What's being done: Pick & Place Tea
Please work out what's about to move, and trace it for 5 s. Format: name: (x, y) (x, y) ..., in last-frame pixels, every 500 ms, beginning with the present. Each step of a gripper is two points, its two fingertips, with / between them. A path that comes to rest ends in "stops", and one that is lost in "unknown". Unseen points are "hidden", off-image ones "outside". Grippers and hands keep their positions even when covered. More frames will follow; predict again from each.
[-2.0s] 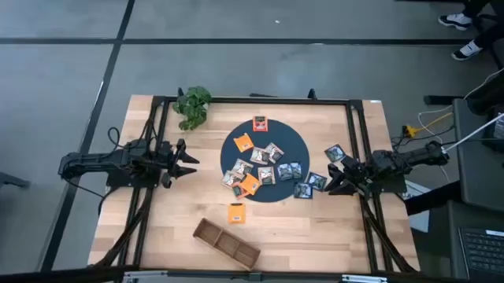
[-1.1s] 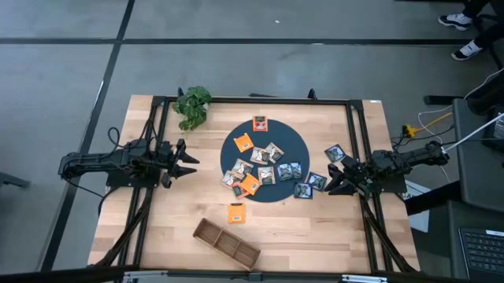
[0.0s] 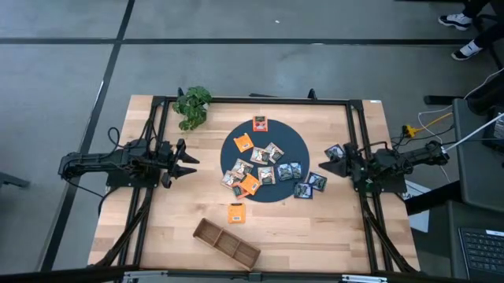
robot's left gripper: (200, 164)/(197, 171) (201, 159)/(199, 167) (201, 152)/(200, 161) (191, 144)/(187, 149) (200, 150)/(197, 153) (220, 163)/(221, 166) (231, 177)/(234, 180) (235, 181)/(239, 183) (233, 182)/(237, 185) (231, 179)/(236, 182) (236, 180)/(240, 182)
robot's right gripper: (321, 164)/(319, 163) (317, 150)/(316, 149) (291, 159)/(293, 155) (281, 165)/(284, 161) (274, 174)/(276, 170) (267, 179)/(270, 176) (259, 188)/(261, 187) (255, 186)/(255, 186) (253, 179)/(253, 179) stops

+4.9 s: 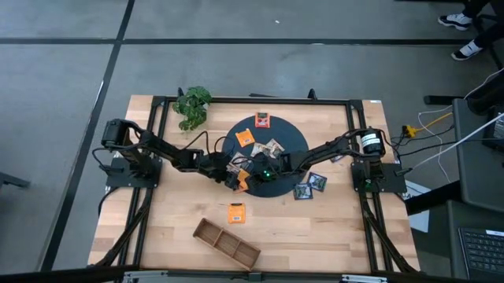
orange tea packet: (244, 180) (244, 180) (243, 181) (243, 179) (242, 178) (242, 178) (245, 175) (248, 174) (253, 166) (256, 148) (251, 139)
robot's left gripper: (237, 180)/(241, 182) (237, 182)/(238, 183) (237, 184)/(237, 184) (237, 182)/(237, 182) (234, 178)/(234, 178) (233, 179)/(233, 179) (238, 176)/(238, 176) (239, 174)/(239, 174) (239, 163)/(241, 164) (241, 145)/(243, 140) (242, 139)/(244, 132)
robot's right gripper: (250, 179)/(250, 179) (250, 179)/(251, 179) (250, 184)/(251, 183) (248, 175)/(249, 174) (250, 172)/(250, 171) (247, 172)/(249, 167) (247, 172)/(249, 167) (248, 171)/(248, 171) (256, 165)/(257, 165) (256, 148)/(256, 148) (255, 138)/(255, 138)

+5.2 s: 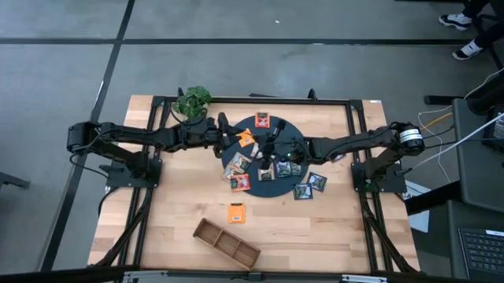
orange tea packet: (249, 137) (248, 134) (247, 133) (247, 131) (247, 132) (236, 159) (226, 186) (215, 208) (208, 221) hidden hidden
robot's left gripper: (242, 136)/(244, 130) (242, 132)/(243, 125) (243, 134)/(243, 129) (243, 130)/(243, 130) (243, 131)/(243, 131) (244, 156)/(244, 156) (227, 186)/(227, 186) (211, 206)/(211, 206) (209, 221)/(209, 221) stops
robot's right gripper: (253, 135)/(253, 135) (250, 137)/(250, 137) (248, 136)/(248, 136) (246, 137)/(246, 136) (243, 149)/(246, 143) (246, 179)/(248, 176) (269, 189)/(271, 186) (276, 199)/(278, 196) (284, 213)/(286, 209) (292, 223)/(294, 219) (294, 225)/(296, 220)

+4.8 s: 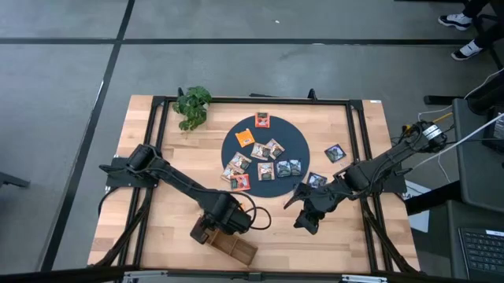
orange tea packet: (236, 213) (236, 213) (236, 213) (236, 213) (236, 213) (236, 213) (240, 215) (247, 211) (250, 212) stops
robot's left gripper: (210, 222)/(210, 222) (211, 221)/(208, 224) (227, 208)/(225, 213) (233, 205)/(232, 210) (232, 210)/(231, 214) (230, 206)/(230, 210) (232, 207)/(232, 211) (237, 206)/(238, 207) (243, 207)/(243, 207) (244, 208)/(244, 208) (236, 199)/(237, 201)
robot's right gripper: (294, 226)/(297, 221) (294, 225)/(296, 220) (290, 220)/(293, 215) (274, 225)/(277, 221) (270, 215)/(271, 213) (260, 219)/(261, 217) (257, 220)/(260, 217) (259, 214)/(267, 213) (256, 214)/(264, 213) (257, 214)/(260, 214) (259, 214)/(260, 214)

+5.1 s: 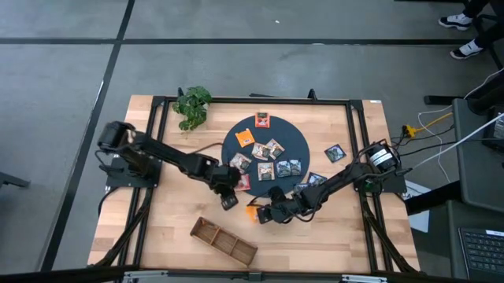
orange tea packet: (254, 211) (254, 193) (248, 175) (247, 168) (246, 169) (242, 173) (236, 187) (221, 207) (204, 210) (205, 221) (205, 226)
robot's left gripper: (233, 193)/(235, 196) (230, 182)/(234, 180) (236, 175)/(240, 170) (240, 166)/(243, 160) (242, 163)/(242, 162) (242, 164)/(242, 164) (238, 179)/(238, 179) (223, 203)/(223, 203) (207, 210)/(207, 210) (207, 218)/(207, 218) (205, 224)/(205, 224)
robot's right gripper: (261, 213)/(261, 213) (261, 194)/(261, 194) (253, 174)/(253, 174) (252, 168)/(252, 168) (251, 168)/(251, 167) (245, 184)/(245, 182) (245, 198)/(248, 192) (250, 206)/(254, 203) (249, 199)/(254, 196) (251, 197)/(256, 194) (288, 195)/(294, 191)

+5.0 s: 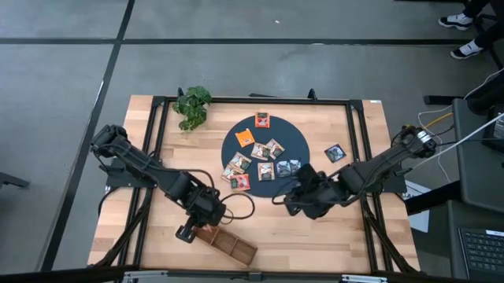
robot's left gripper: (205, 224)/(205, 224) (209, 224)/(209, 224) (211, 226)/(211, 226) (211, 226)/(211, 227) (214, 220)/(211, 226) (223, 193)/(222, 199) (229, 181)/(230, 185) (234, 175)/(235, 178) (232, 182)/(233, 184) (238, 180)/(238, 181) (239, 179)/(240, 180)
robot's right gripper: (288, 195)/(294, 191) (292, 195)/(299, 190) (293, 195)/(299, 190) (293, 195)/(299, 190) (293, 195)/(299, 190) (294, 195)/(300, 190) (269, 200)/(274, 197) (260, 174)/(265, 173) (253, 182)/(257, 181) (254, 182)/(259, 182) (256, 177)/(261, 176)

